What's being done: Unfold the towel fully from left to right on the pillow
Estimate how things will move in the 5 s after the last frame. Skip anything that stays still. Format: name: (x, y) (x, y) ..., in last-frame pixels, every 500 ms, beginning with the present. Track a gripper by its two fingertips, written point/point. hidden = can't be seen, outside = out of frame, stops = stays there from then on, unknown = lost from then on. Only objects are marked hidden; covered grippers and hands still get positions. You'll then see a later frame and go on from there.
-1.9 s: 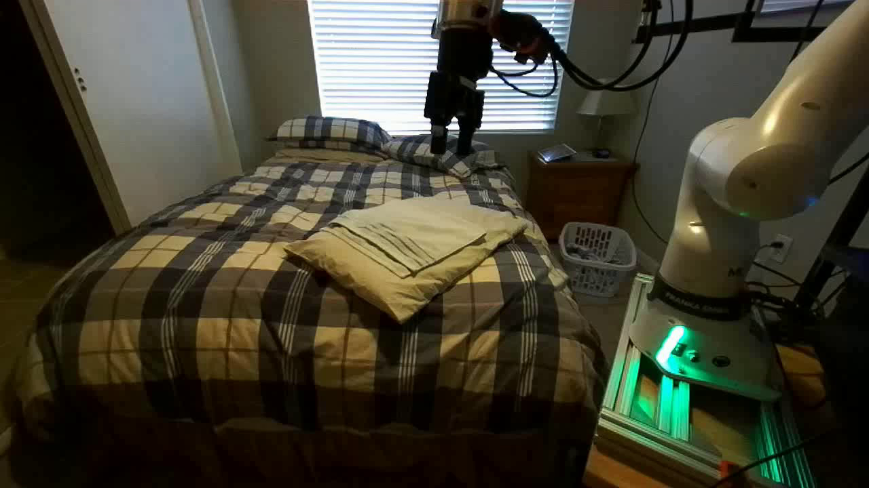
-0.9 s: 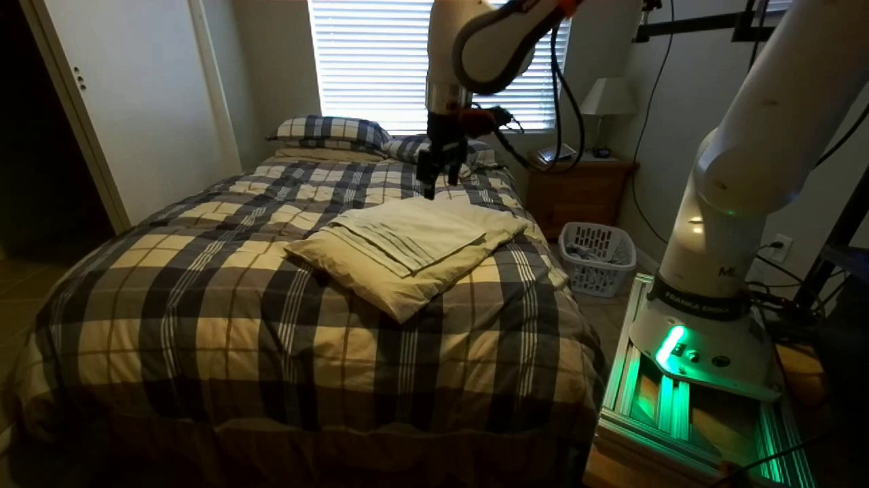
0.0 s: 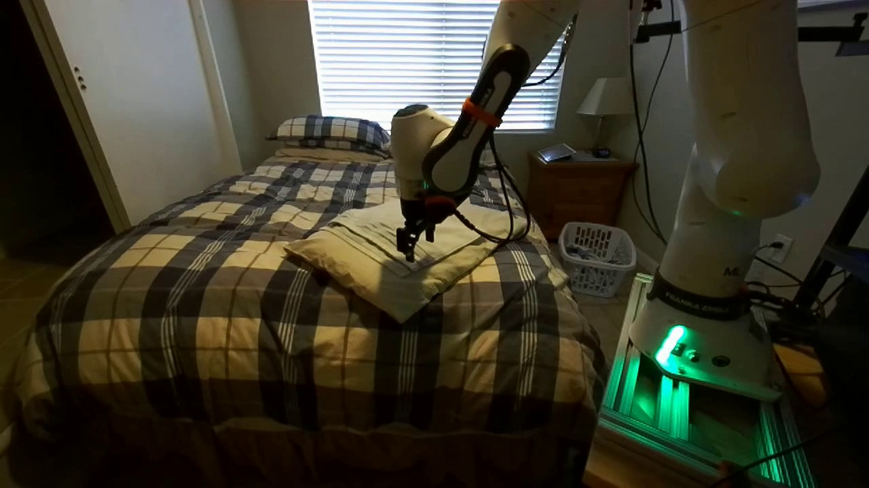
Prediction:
cream striped towel: (418, 230) (418, 230) (418, 230) (418, 230) (419, 229) (420, 228) (423, 226) (426, 224) (431, 223) stops
gripper: (430, 242)/(412, 260) (421, 248)/(406, 265) (418, 253)/(406, 267) (415, 258)/(409, 265) (414, 252)/(413, 253) (429, 206)/(427, 207) (468, 184)/(466, 185) (470, 183)/(469, 184) (502, 164)/(500, 165) (514, 161)/(512, 162) (521, 162)/(519, 162)

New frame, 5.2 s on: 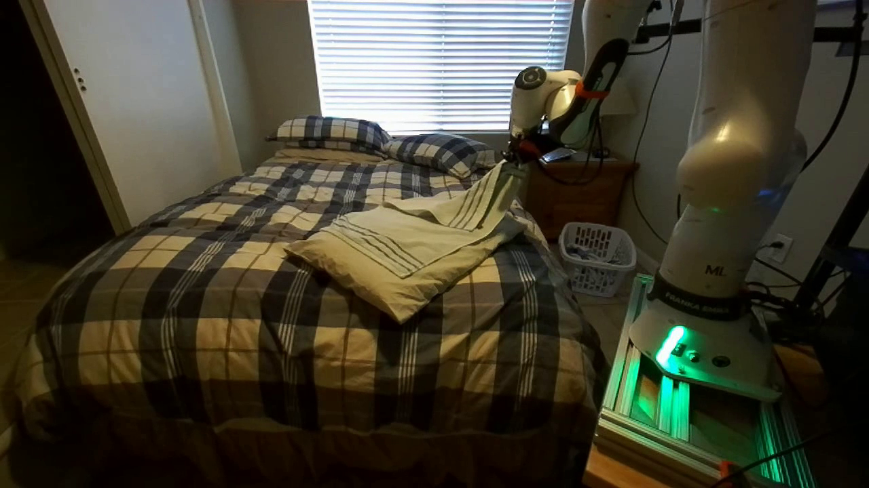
gripper: (521, 161)/(516, 163) (517, 152)/(499, 159) (508, 177)/(482, 183) (502, 200)/(476, 204) (502, 201)/(476, 204) (495, 207)/(470, 208) (495, 216)/(470, 216) (489, 218)/(465, 217) (482, 224)/(467, 223) stops

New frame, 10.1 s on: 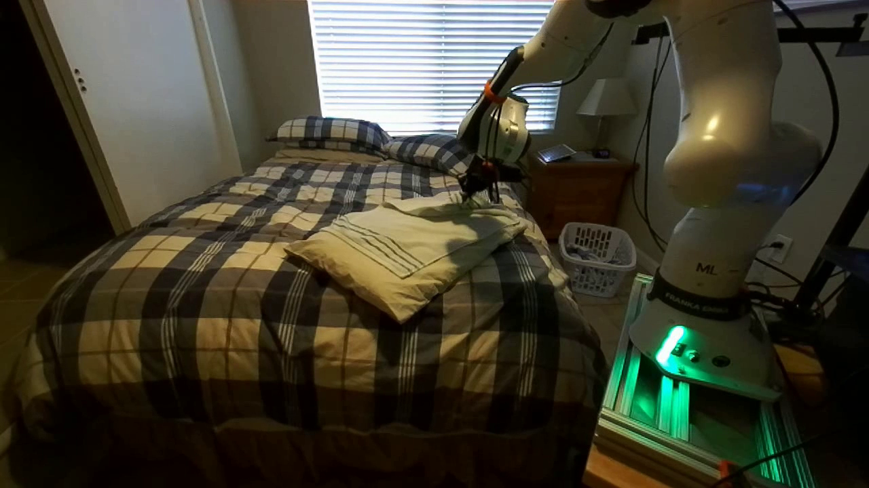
gripper: (467, 200)/(465, 200) (460, 188)/(458, 188) (458, 182)/(456, 182) (449, 169)/(447, 169) (453, 160)/(452, 159) (455, 163)/(453, 163) (460, 161)/(459, 161) (459, 159)/(456, 159) (465, 158)/(451, 155) (462, 167)/(441, 161) (472, 172)/(448, 168)

